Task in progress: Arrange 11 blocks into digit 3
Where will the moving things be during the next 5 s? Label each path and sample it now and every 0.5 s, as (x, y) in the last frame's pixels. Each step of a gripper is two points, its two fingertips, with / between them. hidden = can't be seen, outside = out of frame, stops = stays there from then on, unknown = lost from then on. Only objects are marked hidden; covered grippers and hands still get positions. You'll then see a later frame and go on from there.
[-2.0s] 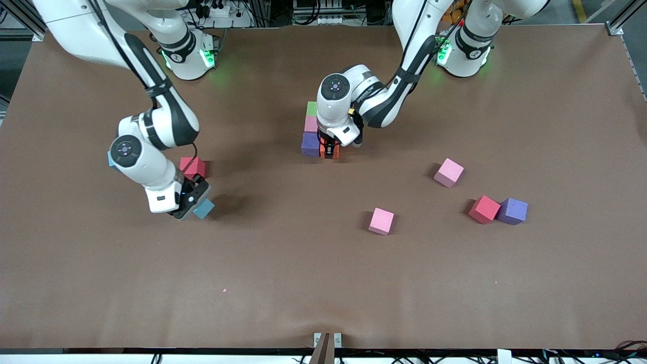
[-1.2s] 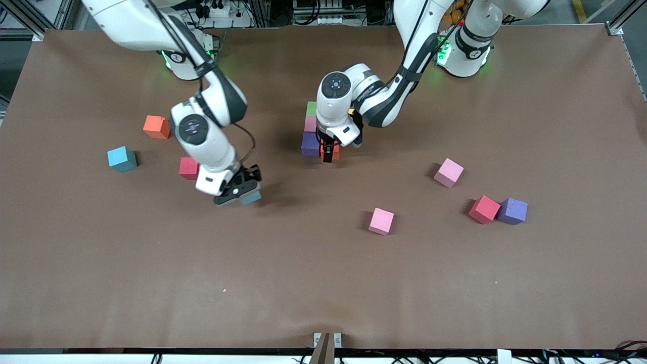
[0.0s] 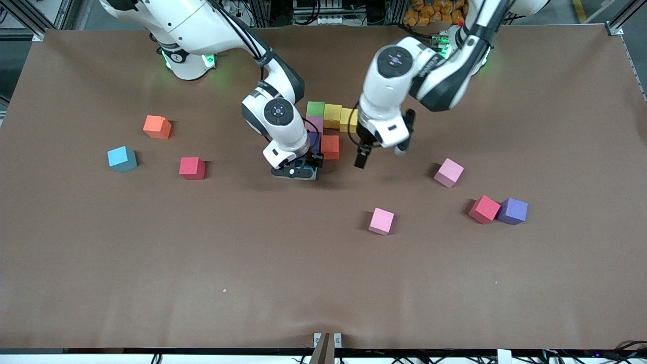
pink block: (381, 221) (381, 221) (381, 221) (381, 221) (381, 221) (381, 221) (381, 221) (381, 221) (381, 221) (381, 221) (372, 195)
robot's left gripper: (360, 166)/(367, 141) (383, 192)/(395, 165) (378, 214)/(391, 189) (384, 219)/(398, 194) (382, 223)/(395, 199) (377, 227)/(389, 203) (377, 227)/(389, 203) (376, 227)/(389, 204) (377, 226)/(388, 205) (380, 224)/(386, 208) (369, 194)/(372, 177)
robot's right gripper: (299, 168)/(313, 169) (301, 165)/(316, 166) (303, 162)/(317, 163) (302, 162)/(316, 163) (294, 160)/(319, 162) (279, 169)/(305, 175) (200, 183)/(229, 179) (178, 183)/(204, 179) (166, 172)/(191, 169) (171, 167)/(195, 165) (172, 165)/(196, 163)

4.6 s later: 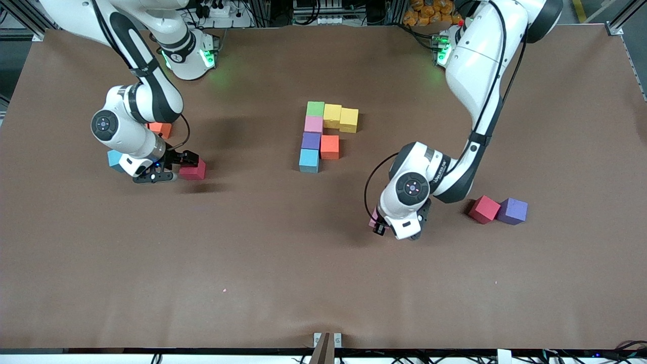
pink block: (381, 220) (371, 191) (361, 164) (357, 157) (353, 154) (350, 150) stops
red block: (192, 168) (192, 168) (192, 168) (203, 170) (217, 173) (232, 177) (257, 184) (284, 193) (298, 193) (303, 188) (305, 184)
robot's left gripper: (379, 223)/(385, 207) (368, 189)/(372, 172) (361, 167)/(363, 151) (353, 158)/(354, 143) (349, 154)/(349, 138) stops
robot's right gripper: (171, 167)/(195, 165) (172, 165)/(196, 163) (181, 168)/(205, 166) (184, 170)/(207, 166) (191, 171)/(205, 168) (220, 177)/(235, 175) (266, 188)/(282, 188) (283, 196)/(298, 198) (293, 189)/(308, 190) (296, 185)/(311, 186) (297, 181)/(312, 183)

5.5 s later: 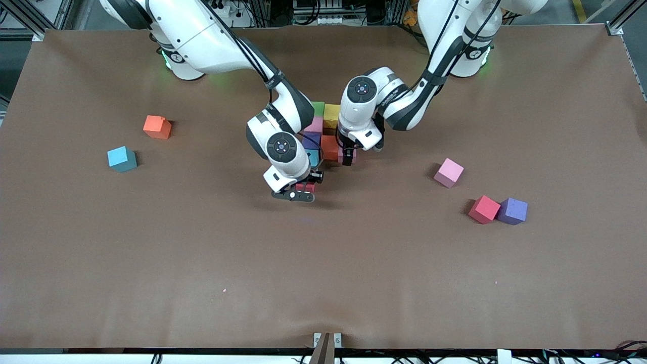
pink block: (449, 173) (449, 173) (449, 173) (449, 173) (449, 173) (449, 173) (449, 173) (446, 181) (422, 190) (384, 198) (356, 188)
robot's left gripper: (347, 160)/(347, 136) (352, 159)/(354, 135) (383, 174)/(388, 149) (431, 180)/(443, 156) (454, 180)/(469, 157) (447, 180)/(460, 159) (443, 177)/(456, 158) (444, 186)/(452, 173) (419, 195)/(425, 180) (383, 203)/(387, 186) (354, 193)/(357, 177)
robot's right gripper: (298, 180)/(312, 182) (299, 179)/(313, 180) (295, 178)/(316, 180) (290, 178)/(317, 180) (200, 200)/(232, 198) (103, 183)/(141, 182) (64, 158)/(105, 159) (41, 136)/(83, 138) (19, 124)/(62, 127) (25, 125)/(68, 127) (37, 130)/(77, 132)

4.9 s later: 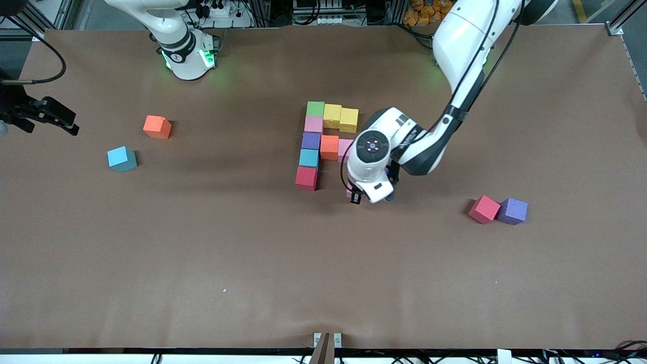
pink block: (358, 189) (341, 181) (334, 179) (330, 179) (328, 180) stops
robot's left gripper: (356, 194)/(359, 178) (341, 186)/(343, 170) (335, 183)/(336, 168) (330, 186)/(331, 171) (327, 187)/(328, 172) (327, 187)/(328, 172) (327, 187)/(328, 172) (325, 186)/(326, 171) (325, 188)/(325, 170) (323, 191)/(324, 166) (332, 184)/(336, 157)
robot's right gripper: (35, 129)/(76, 132) (41, 133)/(82, 135) (42, 136)/(82, 138) (44, 138)/(84, 140) (47, 143)/(87, 145) (49, 146)/(89, 148) (49, 150)/(88, 151) (53, 155)/(92, 157) (48, 147)/(88, 147) (46, 139)/(85, 138) (48, 136)/(87, 134)

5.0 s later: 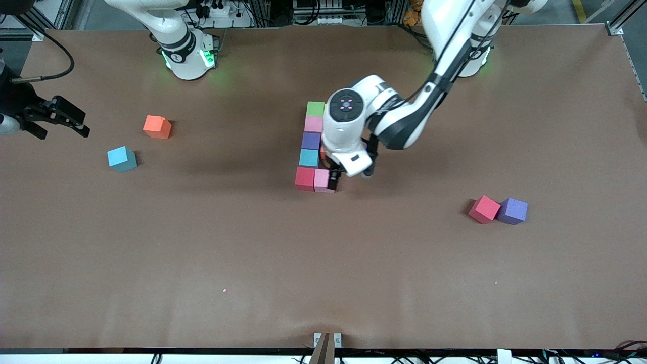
red block: (484, 209) (484, 209) (484, 209) (484, 209) (484, 209) (484, 209) (484, 209) (484, 209) (483, 210) (468, 210) (434, 207)
robot's left gripper: (335, 184)/(340, 157) (399, 182)/(408, 156) (442, 176)/(450, 150) (476, 178)/(486, 153) (487, 193)/(502, 171) (485, 217)/(500, 194) (485, 219)/(500, 198) (481, 219)/(496, 198) (479, 216)/(491, 200) (471, 216)/(479, 202) (430, 212)/(435, 196)

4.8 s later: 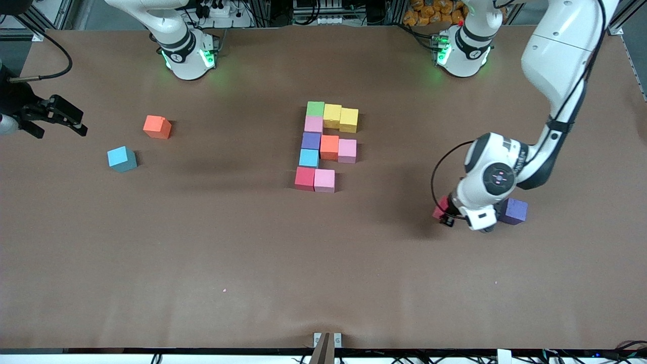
red block: (447, 210) (407, 200) (376, 190) (355, 181) (349, 176) (348, 179) (347, 182) stops
robot's left gripper: (443, 214)/(449, 199) (405, 205)/(408, 189) (371, 197)/(373, 180) (355, 187)/(356, 171) (349, 181)/(350, 165) (351, 182)/(351, 166) (348, 188)/(348, 172) (347, 188)/(347, 172) (345, 190)/(345, 174) (343, 192)/(344, 170) (340, 195)/(341, 169)

